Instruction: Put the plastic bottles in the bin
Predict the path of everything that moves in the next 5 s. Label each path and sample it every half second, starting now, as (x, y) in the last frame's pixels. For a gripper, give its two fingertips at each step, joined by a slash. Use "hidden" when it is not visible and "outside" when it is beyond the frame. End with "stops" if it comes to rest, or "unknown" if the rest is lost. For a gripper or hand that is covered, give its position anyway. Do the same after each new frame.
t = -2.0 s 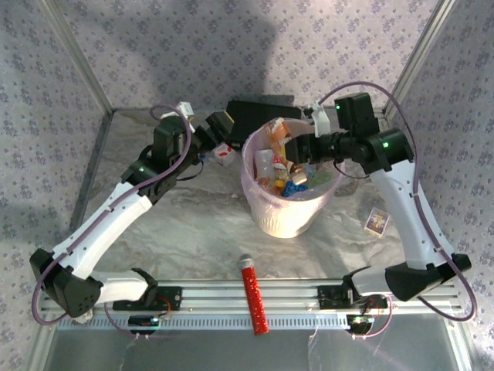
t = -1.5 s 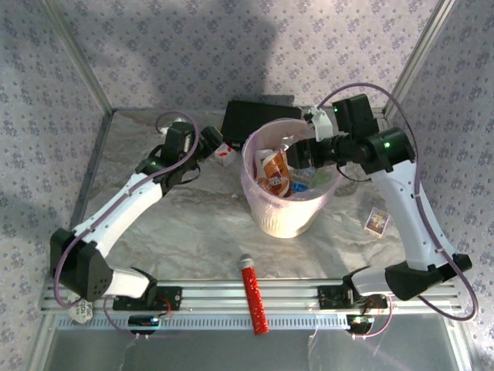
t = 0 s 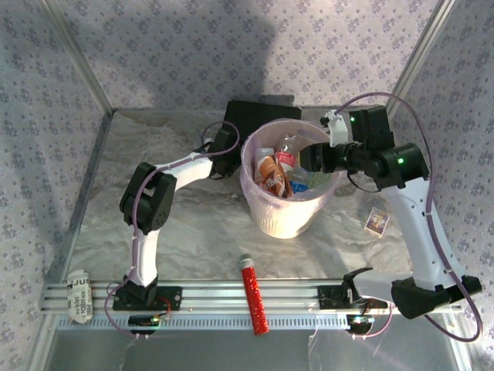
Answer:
clear bottle with white cap: hidden hidden (219, 140) (220, 137) (221, 134) (226, 134) (251, 145) (276, 156) (295, 165) stops
robot's left gripper: (232, 169)/(242, 158) (230, 163)/(241, 154) (202, 140)/(215, 132) (204, 159)/(215, 158) (216, 157)/(224, 158) (212, 156)/(227, 158) (189, 162)/(208, 154) (178, 165)/(200, 154) (177, 155)/(198, 145) (180, 153)/(202, 141) (185, 152)/(202, 143)
robot's right gripper: (300, 158)/(314, 156) (303, 155)/(317, 154) (295, 139)/(308, 139) (238, 127)/(256, 124) (208, 138)/(224, 134) (222, 119)/(234, 117) (288, 127)/(303, 123) (284, 160)/(304, 154) (292, 144)/(310, 140) (291, 142)/(311, 139) (303, 139)/(324, 137)

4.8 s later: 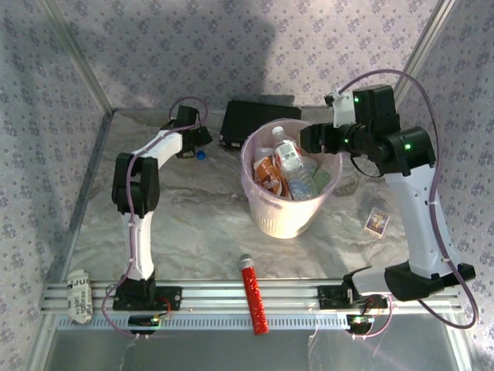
clear bottle with white cap: (293, 165) (293, 165) (293, 165) (293, 165) (293, 165) (293, 165) (293, 165) (293, 165) (292, 165) (287, 166) (282, 168)
bottle with blue cap and label: (197, 140) (196, 141) (188, 137) (196, 139) (208, 143) (220, 146) (268, 138) (325, 128) (327, 144) (315, 149) (305, 151)
robot's left gripper: (185, 151)/(204, 140) (185, 150)/(199, 144) (181, 150)/(193, 144) (194, 150)/(205, 149) (211, 156)/(221, 158) (215, 155)/(226, 158) (210, 153)/(230, 158) (217, 146)/(238, 145) (229, 150)/(250, 148) (233, 153)/(253, 150) (234, 153)/(254, 150)
robot's right gripper: (303, 137)/(324, 134) (306, 137)/(327, 136) (305, 138)/(325, 136) (249, 129)/(272, 125) (210, 129)/(232, 125) (211, 128)/(228, 126) (226, 111)/(240, 110) (322, 99)/(338, 99) (321, 123)/(338, 122) (299, 130)/(313, 129) (291, 130)/(305, 128)

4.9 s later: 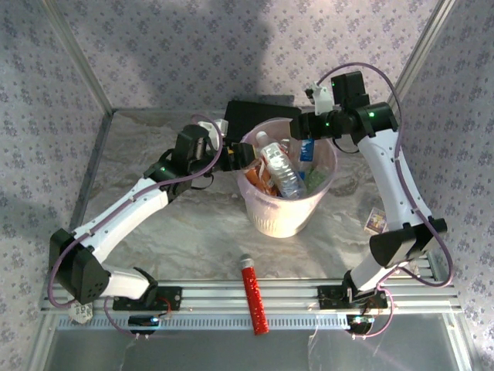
bottle with blue cap and label: (305, 151) (303, 149) (301, 148) (289, 146) (283, 145) stops
robot's left gripper: (234, 154)/(253, 151) (234, 152)/(254, 149) (233, 149)/(253, 147) (231, 148)/(251, 145) (229, 148)/(250, 145) (182, 146)/(206, 140) (131, 187)/(160, 179) (120, 194)/(146, 183) (131, 182)/(157, 176) (135, 180)/(162, 176) (135, 180)/(162, 175)
robot's right gripper: (291, 130)/(305, 128) (294, 129)/(308, 126) (290, 128)/(313, 124) (292, 127)/(306, 125) (291, 125)/(306, 123) (348, 135)/(372, 145) (353, 180)/(382, 191) (343, 184)/(369, 192) (336, 175)/(362, 180) stops

